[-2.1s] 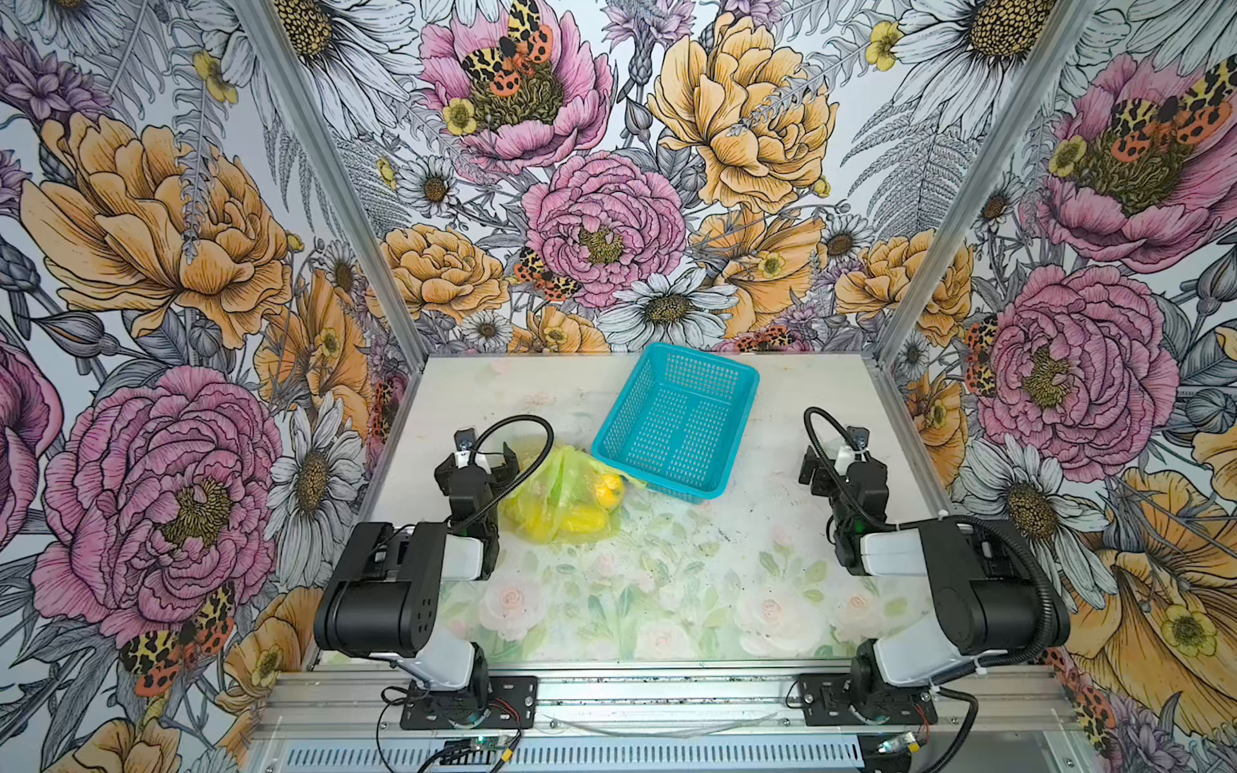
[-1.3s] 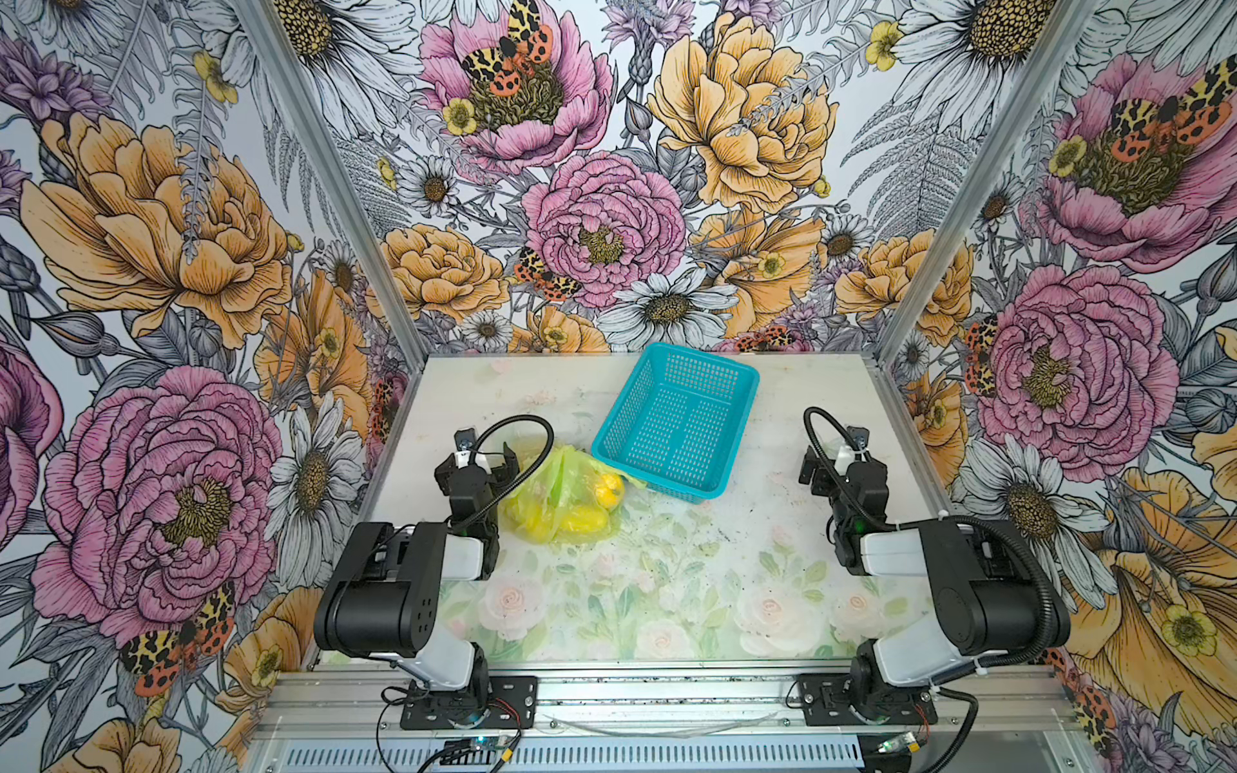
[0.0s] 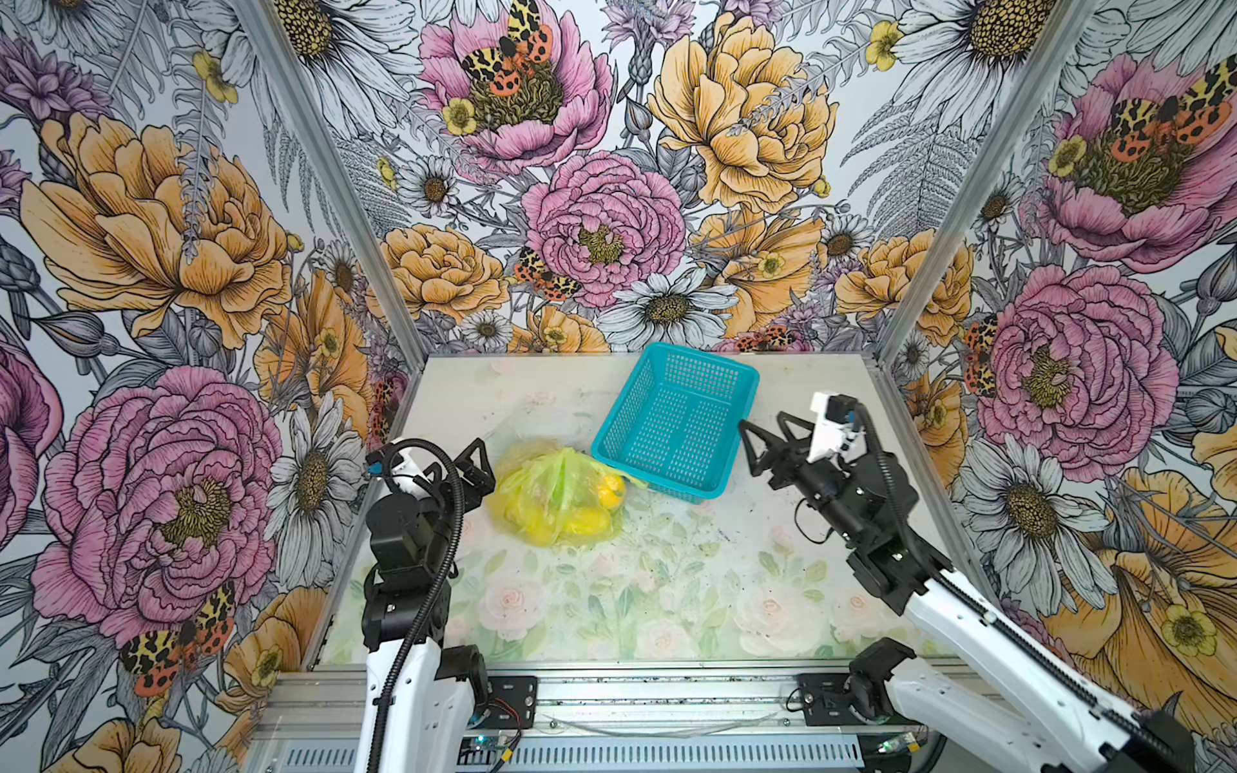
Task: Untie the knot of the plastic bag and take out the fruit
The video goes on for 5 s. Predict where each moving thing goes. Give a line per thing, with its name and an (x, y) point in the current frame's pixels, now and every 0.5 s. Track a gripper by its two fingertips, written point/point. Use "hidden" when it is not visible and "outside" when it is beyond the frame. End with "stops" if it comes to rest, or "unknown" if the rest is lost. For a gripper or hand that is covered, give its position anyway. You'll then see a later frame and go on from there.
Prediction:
yellow-green plastic bag: (559, 495) (559, 495) (559, 495) (568, 510) (584, 532) (589, 549) (592, 570) (604, 572) stops
long yellow fruit: (582, 520) (582, 520) (582, 520) (596, 541) (620, 569) (625, 589) (623, 619) stops
robot's left gripper: (440, 464)/(481, 443) (451, 481)/(489, 458) (452, 479)/(489, 456) (456, 465)/(493, 443) (485, 457)/(524, 442) (493, 451)/(535, 440) (526, 480)/(568, 474) (556, 518)/(596, 514) (573, 517)/(618, 517) (582, 517)/(622, 517) (586, 506)/(627, 506)
robot's right gripper: (739, 423)/(775, 416) (577, 489)/(610, 463) (569, 487)/(593, 469) (599, 504)/(599, 503) (635, 527)/(639, 519) (598, 507)/(613, 483) (607, 568)/(610, 561) (623, 568)/(636, 544) (640, 580)/(654, 546) (639, 567)/(639, 566) (635, 562)/(636, 561)

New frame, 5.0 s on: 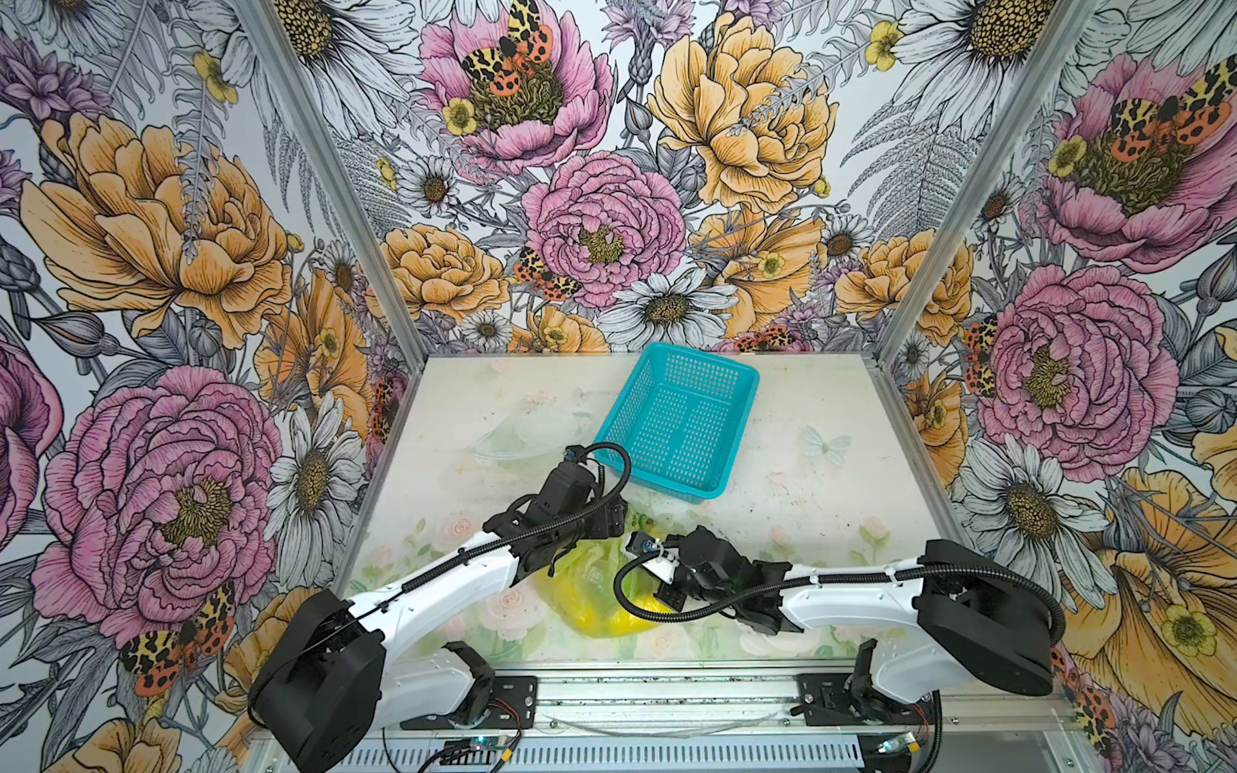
yellow-green plastic bag: (603, 574) (599, 570) (588, 531) (574, 526) (571, 519) stops
long yellow fruit: (624, 618) (618, 615) (590, 570) (574, 566) (569, 567) (568, 569) (558, 572) stops
orange round fruit: hidden hidden (578, 510) (562, 508) (551, 511) (548, 518) (537, 519) (535, 518) (535, 518) (535, 518) hidden
robot's left gripper: (586, 508)/(626, 507) (602, 506)/(603, 506) (556, 462)/(558, 462) (518, 466)/(519, 466) (488, 478)/(489, 478) (481, 483)/(482, 483) (479, 480)/(487, 475) (458, 486)/(503, 468) (474, 478)/(527, 466) (486, 467)/(540, 458) (515, 453)/(568, 453)
robot's right gripper: (635, 562)/(636, 561) (636, 553)/(636, 552) (640, 522)/(641, 521) (650, 500)/(650, 500) (670, 497)/(671, 496) (679, 499)/(680, 499) (685, 469)/(721, 452) (629, 447)/(664, 429) (589, 470)/(618, 453) (594, 447)/(596, 446) (603, 448)/(603, 448)

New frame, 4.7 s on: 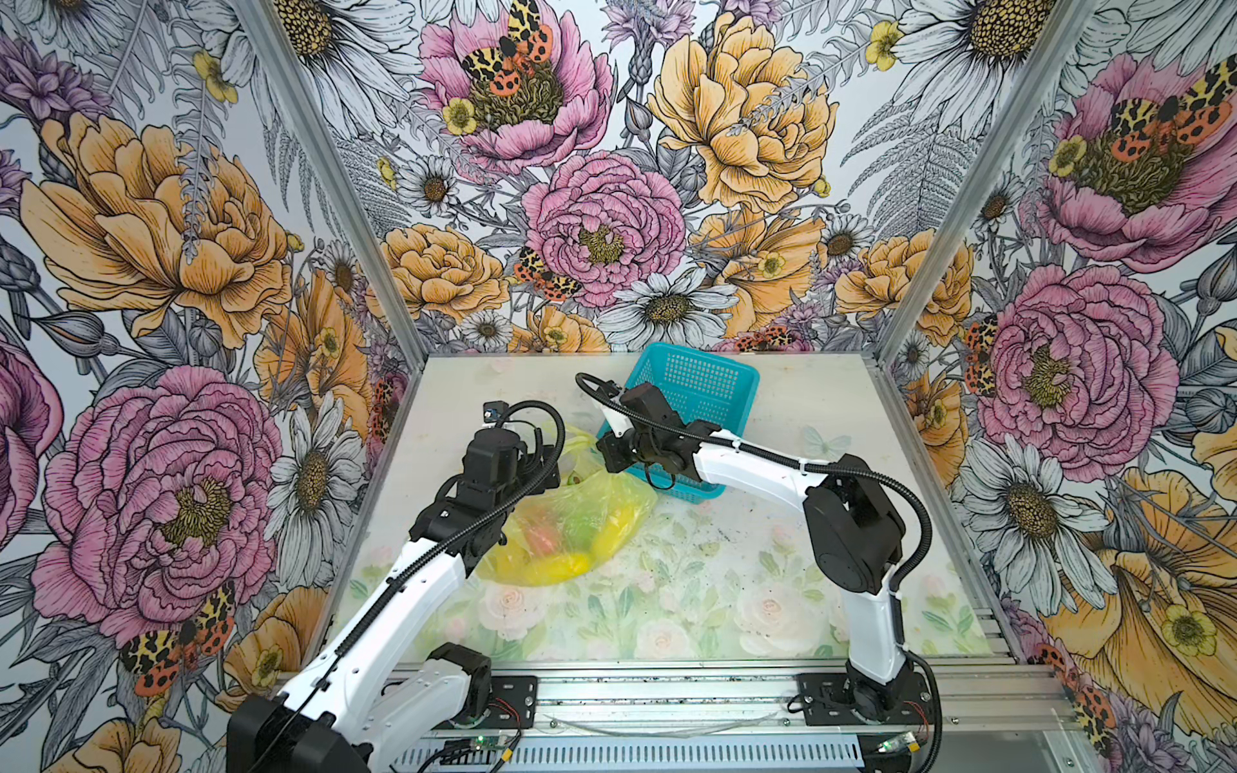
yellow-green plastic bag: (562, 514) (564, 514) (564, 514) (554, 488) (526, 448) (535, 480) (539, 493) stops
long yellow fruit: (557, 568) (557, 568) (557, 568) (546, 545) (516, 512) (530, 537) stops
yellow mango-like fruit: (615, 530) (615, 530) (615, 530) (608, 525) (580, 497) (581, 491) (582, 487) (582, 486) (585, 491) (591, 499) (591, 501)
green round fruit: (578, 526) (578, 526) (578, 526) (572, 510) (551, 475) (554, 488) (555, 492) stops
red round fruit: (543, 541) (543, 541) (543, 541) (534, 516) (512, 477) (519, 494) (521, 501) stops
orange round fruit: (535, 518) hidden hidden (532, 491) (516, 464) (516, 471) stops
robot's left gripper: (499, 455)/(552, 450) (525, 454)/(578, 458) (529, 456)/(564, 460) (487, 407)/(488, 407) (439, 355)/(440, 355) (483, 451)/(484, 451) (479, 461)/(481, 460) (469, 470)/(470, 469) (390, 470)/(439, 441) (378, 382)/(430, 360) (463, 393)/(503, 396)
robot's right gripper: (597, 446)/(598, 446) (602, 444)/(603, 444) (607, 445)/(608, 445) (612, 427)/(613, 427) (598, 366)/(599, 366) (614, 437)/(615, 437) (595, 426)/(631, 411) (600, 420)/(601, 420) (618, 442)/(618, 441) (622, 449)/(622, 448) (623, 453)/(624, 452)

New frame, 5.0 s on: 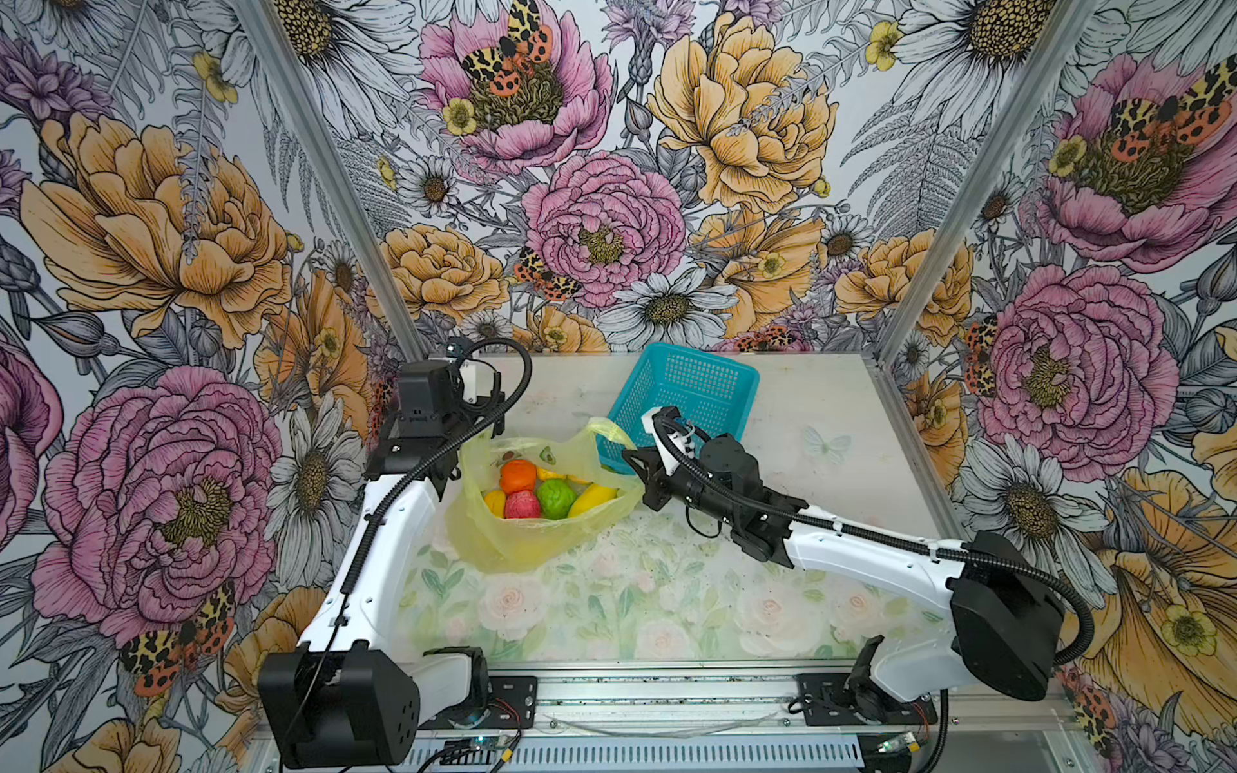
yellow-green plastic bag: (539, 497) (543, 501) (549, 502) (547, 497) (544, 489) (539, 472) (535, 468) (534, 473) (534, 480) stops
teal plastic basket: (677, 419) (677, 419) (677, 419) (677, 419) (677, 419) (677, 419) (677, 419) (677, 419) (699, 433) (729, 448) (735, 450)
long yellow fruit: (532, 543) (535, 537) (539, 537) (551, 538) (558, 534) (545, 509) (540, 501) (542, 506) (542, 512) (540, 514) hidden
yellow mango-like fruit: (591, 501) (593, 502) (597, 501) (598, 503) (596, 498) (579, 465) (571, 451) (569, 458) hidden hidden hidden
green round fruit: (555, 499) (557, 499) (560, 501) (563, 503) (562, 498) (550, 468) hidden (553, 466) (550, 474) stops
robot's left gripper: (463, 393)/(503, 396) (514, 419)/(545, 435) (517, 433)/(546, 451) (512, 447)/(520, 451) (512, 377)/(513, 378) (517, 359)/(517, 360) (543, 429)/(544, 429) (535, 436)/(536, 436) (526, 448)/(527, 448) (528, 461)/(529, 461) (541, 466)/(542, 466)
robot's right gripper: (623, 453)/(624, 452) (628, 448)/(628, 447) (634, 440)/(634, 439) (637, 437)/(638, 437) (635, 444)/(635, 443) (625, 453)/(652, 434) (665, 443)/(706, 422) (717, 429)/(761, 431) (750, 449)/(776, 453) (797, 464)/(814, 469) (756, 450)/(802, 448)

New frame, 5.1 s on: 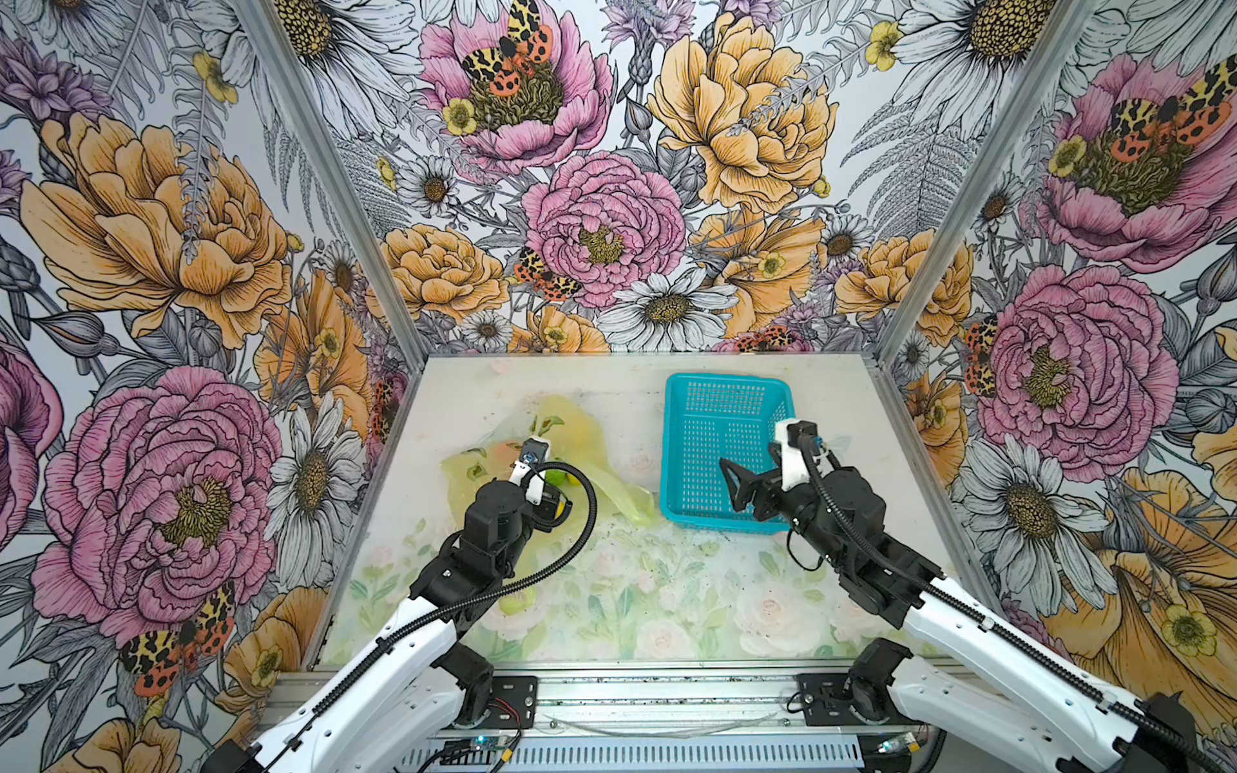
yellow-green plastic bag: (537, 485) (537, 485) (557, 484) (570, 485) stops
long yellow fruit: hidden hidden (564, 526) (568, 531) (568, 531) (568, 531) (568, 531) (568, 531) (577, 530) (598, 528) (626, 524)
green round fruit: (551, 479) (551, 479) (567, 482) (578, 483) stops
robot's right gripper: (720, 462)/(765, 448) (614, 506)/(655, 470) (653, 458)/(654, 458) (678, 465)/(692, 459) (680, 499)/(710, 473) (616, 553)/(626, 533) (573, 531)/(590, 502) (558, 537)/(579, 500) (568, 538)/(572, 529) (589, 545)/(594, 534) (636, 540)/(641, 529)

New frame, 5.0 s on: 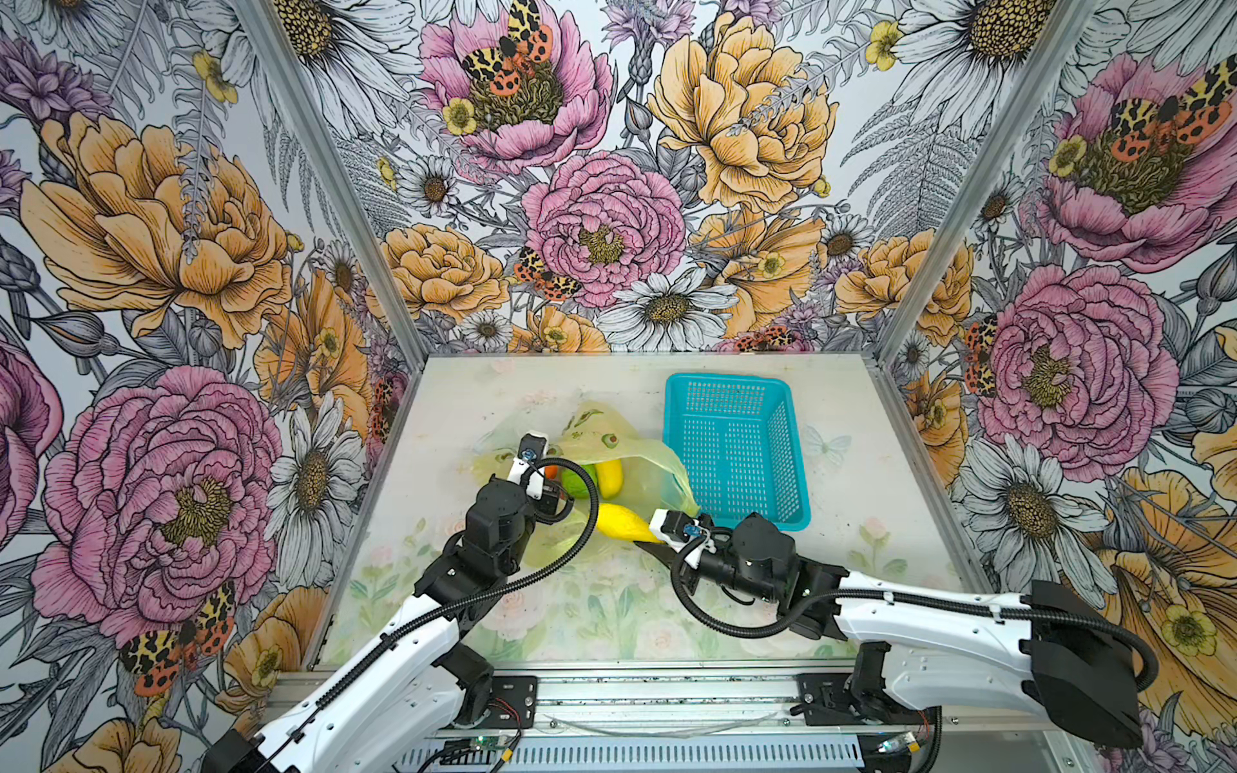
long yellow fruit: (626, 524) (692, 502) (739, 443) (728, 418) (700, 416) (691, 431) stops
robot's left gripper: (541, 457)/(542, 458) (546, 460)/(547, 460) (553, 462)/(554, 462) (540, 470)/(541, 470) (519, 461)/(520, 461) (508, 465)/(509, 464) (512, 468)/(513, 468) (515, 468)/(516, 468) (518, 469)/(519, 469) (526, 470)/(527, 470) (528, 471)/(529, 471)
robot's right gripper: (636, 540)/(641, 529) (696, 521)/(702, 508) (734, 472)/(745, 465) (741, 430)/(751, 429) (694, 437)/(702, 436) (675, 441)/(703, 438) (696, 434)/(730, 428) (773, 423)/(812, 437) (739, 445)/(772, 434) (665, 501)/(681, 477) (623, 536)/(631, 514)

